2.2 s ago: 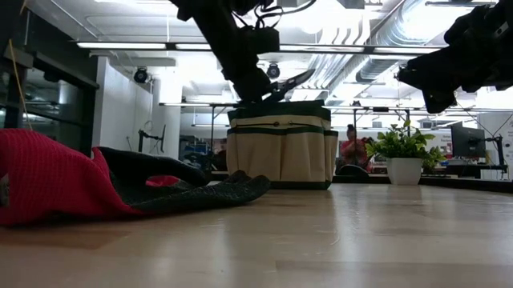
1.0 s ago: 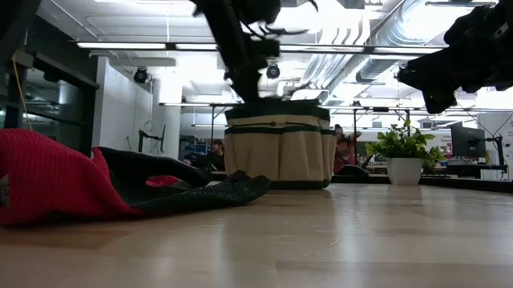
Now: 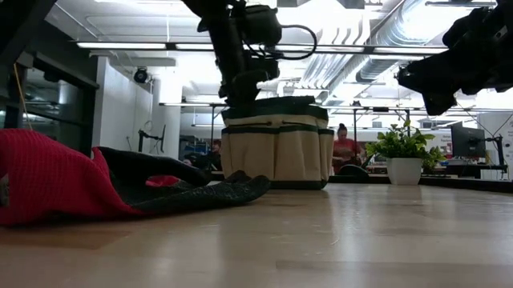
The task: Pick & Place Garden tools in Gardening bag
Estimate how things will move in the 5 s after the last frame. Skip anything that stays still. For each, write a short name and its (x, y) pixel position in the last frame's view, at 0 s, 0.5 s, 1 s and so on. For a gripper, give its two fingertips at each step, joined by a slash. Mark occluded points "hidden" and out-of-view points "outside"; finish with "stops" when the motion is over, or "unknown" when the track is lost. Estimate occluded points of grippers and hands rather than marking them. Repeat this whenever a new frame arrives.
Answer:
robot's left gripper: (251, 128)/(252, 128) (247, 141)/(248, 141) (245, 144)/(247, 144) (246, 144)/(248, 144) (251, 128)/(255, 128) (248, 112)/(251, 110) (226, 95)/(231, 96) (197, 89)/(203, 92) (174, 97)/(180, 101) (130, 117)/(137, 120) (108, 142)/(117, 145)

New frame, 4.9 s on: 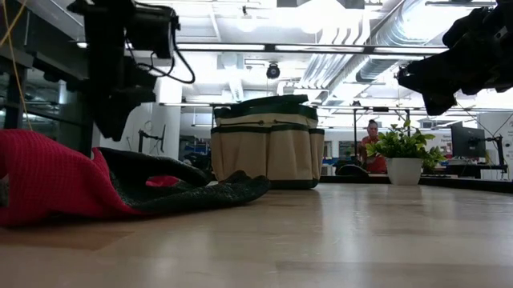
robot's left gripper: (111, 137)/(119, 140) (92, 153)/(109, 160) (89, 162)/(107, 169) (92, 163)/(110, 169) (95, 165)/(113, 170) (100, 169)/(117, 173) (99, 170)/(117, 174) (99, 181)/(116, 184) (98, 183)/(116, 185) (102, 184)/(112, 185) (95, 185)/(100, 186)

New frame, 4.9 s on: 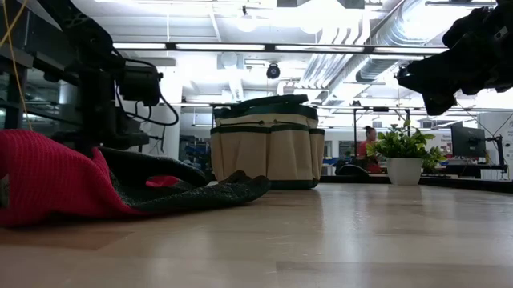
wooden-handled hand rake: hidden hidden hidden (118, 143) (150, 118) (176, 102) (204, 90) (239, 85) (260, 82) hidden hidden
robot's left gripper: (97, 185)/(102, 186) (95, 183)/(100, 184) (97, 171)/(101, 172) (130, 144)/(133, 143) (159, 119)/(162, 118) (184, 106)/(186, 105) (210, 91)/(212, 91) (246, 79)/(248, 79) (273, 83)/(275, 84) (274, 104)/(276, 105) (259, 117)/(261, 118)

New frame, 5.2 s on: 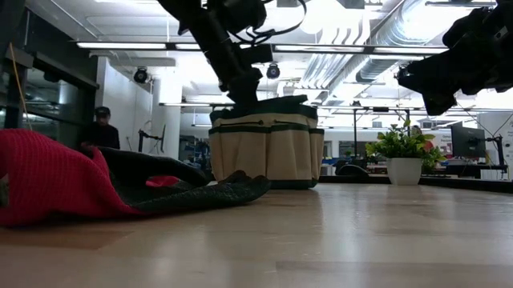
robot's left gripper: (259, 117)/(261, 119) (261, 119)/(261, 120) (255, 126)/(255, 127) (254, 129)/(254, 131) (254, 129)/(254, 131) (255, 127)/(256, 131) (257, 117)/(259, 121) (257, 109)/(259, 114) (260, 95)/(262, 99) (240, 86)/(242, 89) (197, 95)/(206, 96)

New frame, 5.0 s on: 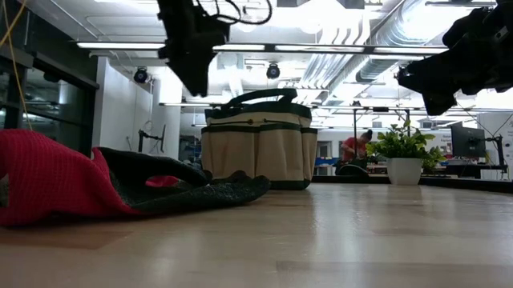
robot's left gripper: (197, 95)/(206, 96) (157, 109)/(169, 112) (138, 153)/(152, 155) (127, 162)/(154, 162) (127, 166)/(155, 166) (144, 171)/(172, 168) (135, 180)/(163, 181) (122, 200)/(149, 201) (124, 201)/(142, 202) (128, 203)/(137, 203) (130, 201)/(130, 201)

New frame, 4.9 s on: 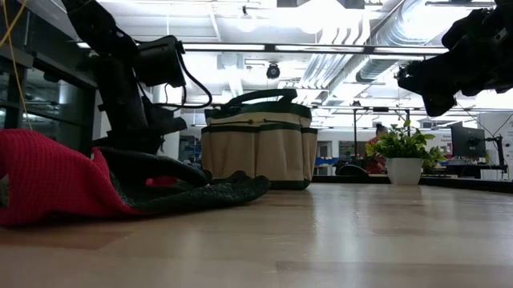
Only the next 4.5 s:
red and black gardening glove: (146, 181) (117, 173) (125, 130) (163, 79) (215, 70) (213, 72) (207, 74) (212, 84) (236, 88) (254, 90)
robot's left gripper: (131, 203)/(132, 203) (117, 182)/(117, 182) (134, 130)/(134, 130) (169, 75)/(169, 75) (215, 64)/(215, 64) (217, 64)/(217, 64) (206, 65)/(206, 65) (214, 77)/(214, 77) (242, 78)/(242, 78) (264, 81)/(264, 81)

